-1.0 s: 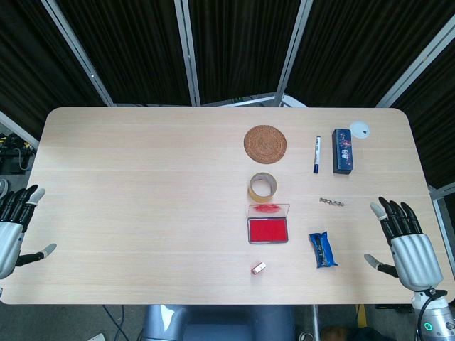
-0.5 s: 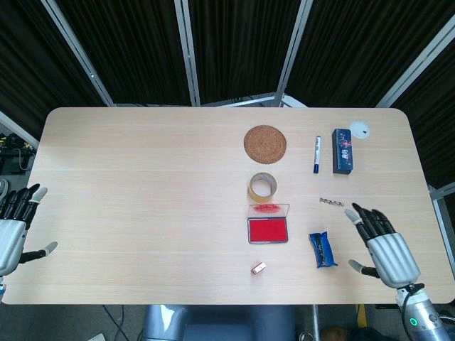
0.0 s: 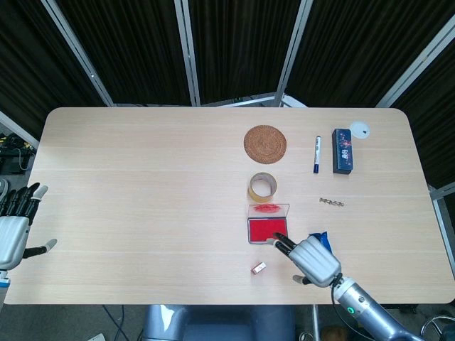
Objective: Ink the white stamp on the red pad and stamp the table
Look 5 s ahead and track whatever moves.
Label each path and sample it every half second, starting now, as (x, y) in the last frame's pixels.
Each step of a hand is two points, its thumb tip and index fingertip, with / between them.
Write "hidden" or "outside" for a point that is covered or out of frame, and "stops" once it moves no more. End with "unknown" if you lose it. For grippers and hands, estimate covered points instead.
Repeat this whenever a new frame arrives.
small white stamp: (259, 268) (259, 268) (259, 268) (259, 268) (259, 268) (258, 269) (255, 254) (266, 234) (273, 227) stops
right robot hand: (294, 277)/(267, 241) (266, 280)/(248, 259) (265, 279)/(250, 263) (263, 276)/(252, 264) (262, 273)/(255, 265) (260, 273)/(254, 266) (257, 259)/(250, 250) (267, 239)/(261, 229) (273, 232)/(268, 222) stops

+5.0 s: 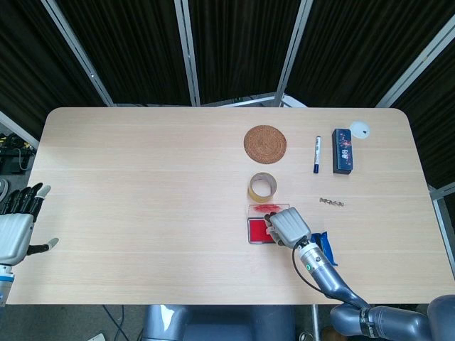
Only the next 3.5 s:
small white stamp: (273, 229) (274, 230) (268, 235) (261, 249) (257, 260) stops
right robot hand: (273, 234)/(268, 224) (274, 235)/(269, 225) (269, 239)/(263, 229) (263, 254)/(256, 244) (258, 264)/(252, 255) (260, 265)/(252, 254) (262, 266)/(250, 252) (288, 261)/(270, 232)

